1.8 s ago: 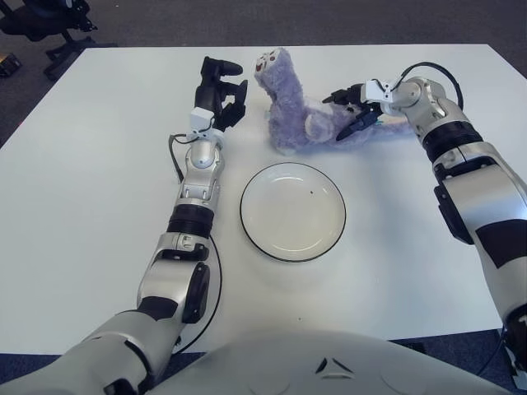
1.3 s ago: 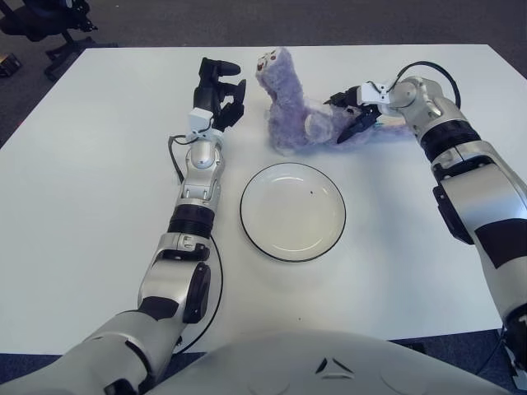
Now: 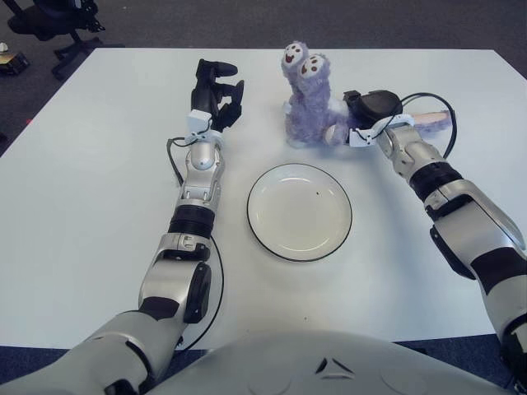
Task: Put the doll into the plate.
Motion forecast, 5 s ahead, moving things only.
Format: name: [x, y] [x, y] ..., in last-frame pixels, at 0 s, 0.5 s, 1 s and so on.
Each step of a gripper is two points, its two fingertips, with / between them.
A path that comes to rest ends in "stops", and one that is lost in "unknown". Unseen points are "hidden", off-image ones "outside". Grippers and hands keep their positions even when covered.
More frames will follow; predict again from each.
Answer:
purple plush rabbit doll: [341, 111] [344, 114] [346, 119] [346, 115] [345, 112] [342, 117] [338, 132] [335, 148] [332, 167] [327, 182] [316, 189]
right gripper: [349, 133]/[344, 98] [354, 138]/[346, 99] [361, 143]/[351, 97] [367, 140]/[348, 91] [372, 135]/[346, 85] [370, 132]/[344, 80] [365, 143]/[338, 92] [360, 154]/[332, 103] [356, 170]/[330, 119] [352, 185]/[324, 132] [346, 193]/[310, 138]

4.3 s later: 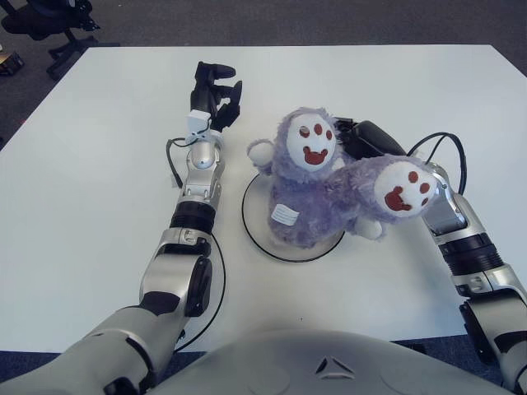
purple plush rabbit doll: [331, 179] [320, 186] [309, 194] [303, 199] [303, 201] stops
right gripper: [354, 181]/[329, 129] [348, 190]/[315, 135] [342, 199]/[301, 142] [342, 200]/[296, 140] [354, 185]/[309, 125] [366, 170]/[322, 111] [381, 150]/[336, 91] [408, 108]/[356, 54] [431, 91]/[375, 41] [453, 86]/[406, 36] [426, 79]/[424, 65]

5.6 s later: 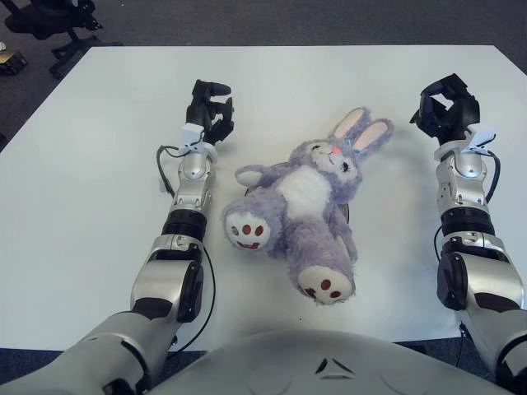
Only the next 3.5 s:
left gripper: [231, 98]/[231, 90] [218, 108]/[218, 102] [217, 114]/[217, 104] [217, 116]/[218, 103] [218, 116]/[220, 102] [218, 114]/[220, 104] [218, 113]/[221, 106] [221, 114]/[224, 108]
right gripper: [422, 96]/[422, 93] [415, 114]/[412, 110] [407, 123]/[403, 119] [402, 125]/[397, 121] [398, 128]/[393, 124] stops

